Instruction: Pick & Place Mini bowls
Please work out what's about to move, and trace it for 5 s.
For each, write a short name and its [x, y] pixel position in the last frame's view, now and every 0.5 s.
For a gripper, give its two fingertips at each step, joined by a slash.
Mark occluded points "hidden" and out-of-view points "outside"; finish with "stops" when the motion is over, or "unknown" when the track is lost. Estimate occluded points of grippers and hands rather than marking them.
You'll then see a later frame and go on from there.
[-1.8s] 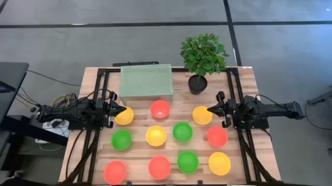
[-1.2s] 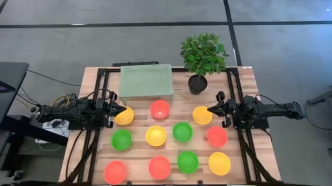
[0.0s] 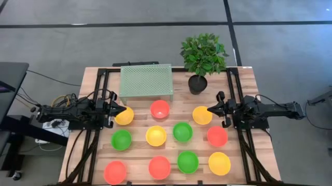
robot's left gripper: [127, 109]/[127, 109] [127, 109]/[127, 109] [127, 109]/[127, 109] [127, 109]/[127, 109] [126, 109]/[126, 109] [126, 107]/[126, 107] [126, 106]/[126, 106] [129, 107]/[129, 107] [131, 107]/[131, 107] [130, 104]/[129, 107] [138, 105]/[137, 108]

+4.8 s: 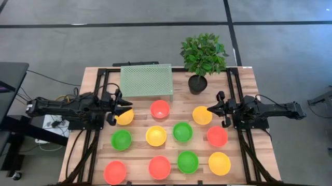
robot's left gripper: [134, 105]/[133, 108] [139, 104]/[138, 108] [139, 104]/[138, 107] [138, 102]/[137, 105] [138, 105]/[138, 108] [140, 110]/[140, 113] [144, 111]/[145, 114] [147, 111]/[147, 114] [147, 112]/[147, 115] [146, 120]/[146, 123] [150, 127]/[150, 130]
robot's right gripper: [207, 109]/[207, 109] [207, 109]/[207, 109] [220, 99]/[220, 98] [199, 98]/[199, 98] [188, 103]/[188, 100] [179, 110]/[179, 107] [177, 107]/[178, 104] stops

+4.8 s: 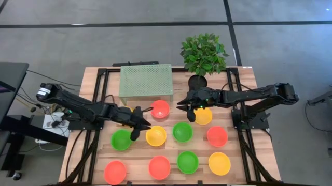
yellow mini bowl: [156, 136] [156, 136] [156, 137] [159, 140] [160, 143] [159, 142] [154, 132] [146, 115] [134, 86] [129, 78] [128, 79]
robot's left gripper: [151, 126]/[151, 129] [150, 128]/[150, 131] [150, 125]/[151, 127] [149, 127]/[150, 130] [153, 130]/[154, 133] [153, 131]/[154, 134] [153, 133]/[153, 133] [144, 109]/[144, 109] [124, 77]/[124, 77] [121, 75]/[122, 75] [119, 77]/[120, 77]

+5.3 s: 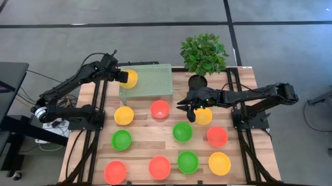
robot's left gripper: [118, 76]/[120, 76] [118, 73]/[120, 74] [135, 101]/[135, 104] [144, 114]/[144, 117] stops
robot's right gripper: [176, 107]/[177, 104] [176, 107]/[177, 104] [169, 107]/[170, 103] [159, 114]/[159, 110] [155, 114]/[156, 111] [156, 117]/[156, 114] [157, 117]/[156, 114] [156, 115]/[156, 112] [158, 118]/[158, 115] stops

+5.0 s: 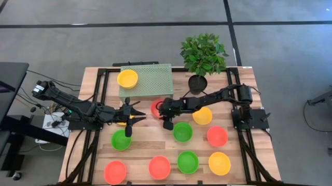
red mini bowl: [160, 107] [163, 107] [155, 111] [152, 97] [152, 81] [153, 79] [151, 77] stops
robot's right gripper: [159, 118]/[159, 115] [162, 116]/[162, 116] [155, 121]/[155, 121] [151, 106]/[151, 106] [149, 89]/[149, 89] [149, 87]/[149, 86] [149, 86]/[149, 86] [148, 88]/[148, 85] [153, 92]/[153, 87] [174, 114]/[174, 109] [185, 121]/[184, 117]

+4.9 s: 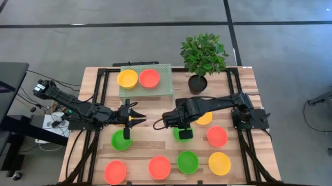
green mini bowl: [183, 132] [183, 132] [183, 132] [183, 132] [183, 132] [183, 132] [183, 132] [184, 131] [180, 116] [176, 101] [173, 86]
robot's right gripper: [181, 122]/[181, 118] [185, 121]/[186, 117] [178, 134]/[179, 130] [175, 137]/[176, 134] [176, 142]/[178, 139] [175, 140]/[177, 137] [175, 140]/[177, 138] [178, 142]/[179, 139] [177, 140]/[177, 140] [168, 125]/[168, 125] [171, 95]/[171, 95]

